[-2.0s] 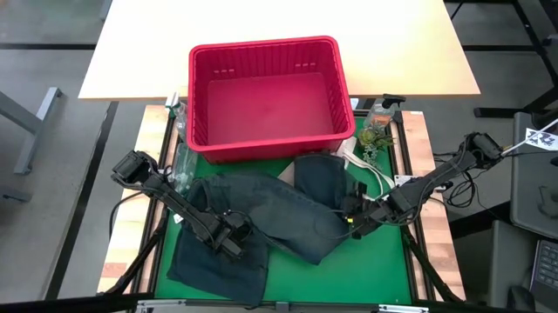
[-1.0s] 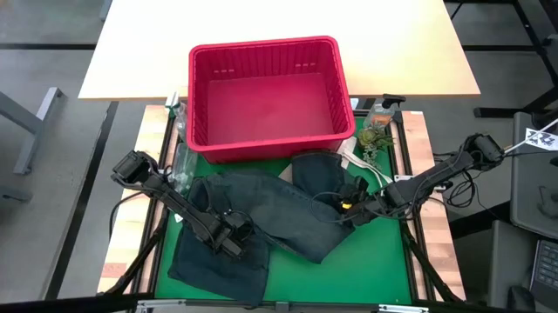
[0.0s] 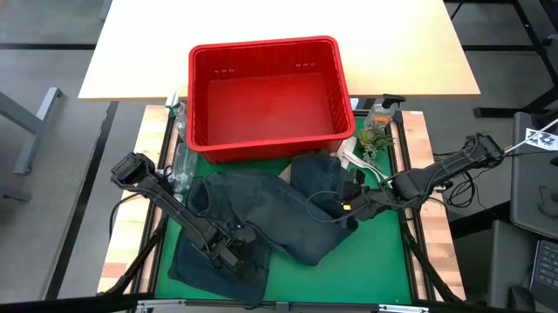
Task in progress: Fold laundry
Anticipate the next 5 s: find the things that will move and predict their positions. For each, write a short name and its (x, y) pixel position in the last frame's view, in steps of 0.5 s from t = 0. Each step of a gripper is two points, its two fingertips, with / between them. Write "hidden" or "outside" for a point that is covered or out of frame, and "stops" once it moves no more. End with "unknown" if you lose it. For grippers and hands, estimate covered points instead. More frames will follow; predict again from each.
dark blue jeans: (261, 223) (265, 226) (268, 229) (271, 233) (268, 231) (270, 232) (270, 232) (268, 230) stops
left gripper: (248, 278)/(260, 267) (263, 259)/(274, 246) (274, 242)/(283, 228) (269, 231)/(276, 220) (269, 231)/(274, 223) stops
right gripper: (337, 210)/(336, 205) (349, 218)/(351, 214) (363, 227)/(367, 223) (378, 232)/(382, 229) (368, 226)/(372, 224) (375, 230)/(378, 227) (375, 227)/(378, 224) (371, 221)/(375, 218) (367, 213)/(371, 210) (363, 204)/(366, 200) (357, 218)/(360, 213)

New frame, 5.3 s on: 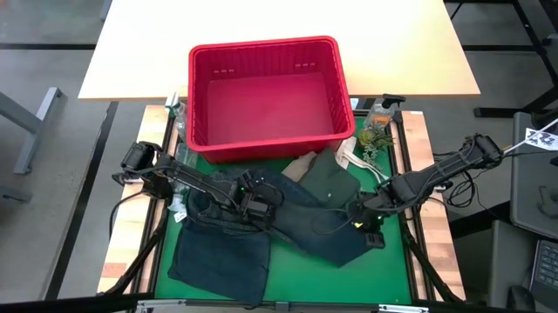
dark blue jeans: (265, 230) (253, 229) (247, 228) (246, 227) (247, 227) (247, 227) (247, 227) (249, 228) (260, 231) (266, 232) (273, 232)
left gripper: (269, 230)/(271, 226) (268, 211)/(270, 206) (261, 210)/(263, 206) (257, 213)/(260, 209) (257, 214)/(260, 210) (257, 214)/(260, 210) (257, 214)/(260, 210) (258, 213)/(261, 209) (262, 211)/(265, 207) (269, 210)/(271, 206) (277, 219)/(281, 215)
right gripper: (353, 227)/(356, 221) (340, 236)/(338, 227) (339, 235)/(335, 225) (344, 229)/(341, 218) (347, 226)/(345, 215) (347, 225)/(345, 214) (344, 225)/(342, 216) (347, 227)/(346, 223) (375, 239)/(377, 236) (393, 243)/(397, 241) (405, 242)/(409, 240)

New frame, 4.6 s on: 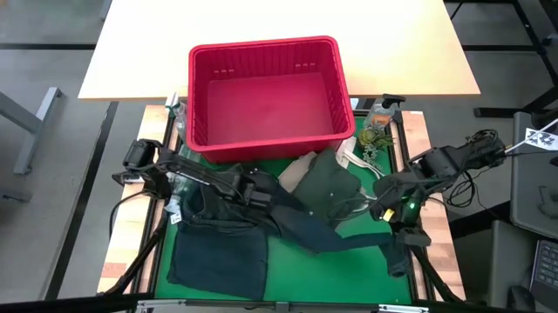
dark blue jeans: (266, 232) (275, 232) (278, 233) (275, 234) stops
left gripper: (270, 210)/(273, 206) (279, 222)/(282, 217) (287, 230)/(290, 226) (290, 224)/(294, 221) (294, 218)/(297, 216) (293, 216)/(297, 213) (293, 214)/(299, 212) (294, 214)/(301, 211) stops
right gripper: (394, 242)/(398, 239) (408, 243)/(412, 240) (413, 251)/(417, 249) (403, 263)/(406, 263) (393, 275)/(396, 277) (388, 278)/(392, 281) stops

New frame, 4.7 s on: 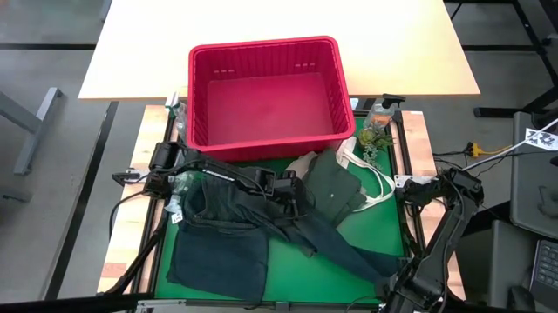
dark blue jeans: (271, 236) (272, 235) (273, 234) (274, 232) (273, 227) (275, 226) (278, 226) (278, 227) (275, 227) (262, 227) (261, 226)
left gripper: (294, 215)/(303, 212) (297, 214)/(306, 211) (299, 213)/(309, 210) (303, 208)/(312, 204) (307, 192)/(314, 187) (309, 190)/(317, 184) (306, 202)/(315, 194) (300, 220)/(307, 208) (298, 228)/(306, 213) (308, 243)/(316, 223) (315, 248)/(322, 226)
right gripper: (385, 280)/(389, 283) (386, 274)/(389, 277) (387, 268)/(390, 271) (389, 256)/(392, 260) (395, 234)/(396, 239) (400, 228)/(402, 233) (407, 224)/(409, 228) (412, 223)/(415, 226) (406, 226)/(409, 229) (378, 218)/(381, 222) (357, 211)/(358, 215)

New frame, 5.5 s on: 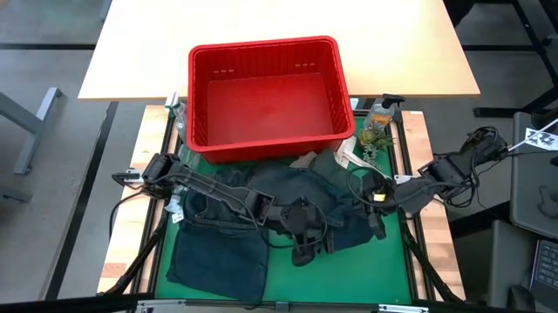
dark blue jeans: (261, 226) (261, 226) (261, 226) (260, 226) (260, 225) (260, 225) (260, 226) (260, 226) (252, 226) (244, 225) (243, 225)
left gripper: (324, 250)/(329, 229) (327, 249)/(332, 229) (329, 250)/(332, 233) (328, 242)/(331, 230) (327, 237)/(329, 229) (325, 237)/(327, 230) (325, 241)/(327, 236) (322, 243)/(323, 239) (303, 217)/(305, 212) (285, 190)/(287, 185) (281, 194)/(283, 190)
right gripper: (356, 210)/(357, 213) (356, 211)/(358, 214) (356, 212)/(357, 215) (351, 210)/(353, 214) (351, 212)/(353, 216) (353, 214)/(355, 217) (354, 215)/(356, 218) (354, 215)/(356, 218) (329, 200)/(331, 203) (303, 186)/(307, 188) (304, 184)/(308, 186)

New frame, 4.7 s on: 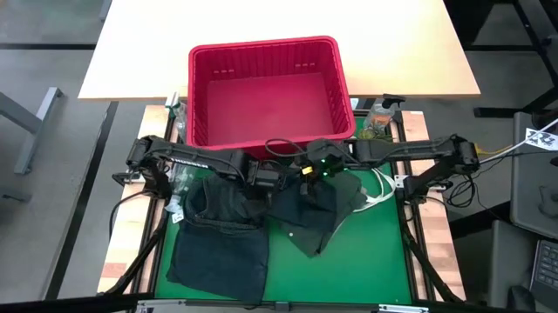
dark green garment: (323, 202) (323, 202) (323, 202) (323, 202) (323, 202) (323, 202) (323, 202) (326, 203) (331, 205) stops
left gripper: (285, 190)/(287, 185) (278, 197)/(281, 193) (271, 205)/(274, 200) (265, 204)/(271, 197) (260, 201)/(268, 190) (261, 198)/(269, 184) (265, 201)/(274, 189) (262, 200)/(271, 192) (262, 199)/(268, 193) (265, 197)/(269, 193) (267, 196)/(272, 191)
right gripper: (302, 184)/(305, 186) (306, 184)/(309, 186) (310, 183)/(314, 185) (314, 186)/(318, 189) (316, 190)/(319, 193) (314, 193)/(317, 197) (315, 193)/(319, 197) (322, 195)/(326, 198) (332, 195)/(335, 198) (337, 194)/(341, 198) (340, 193)/(343, 197)

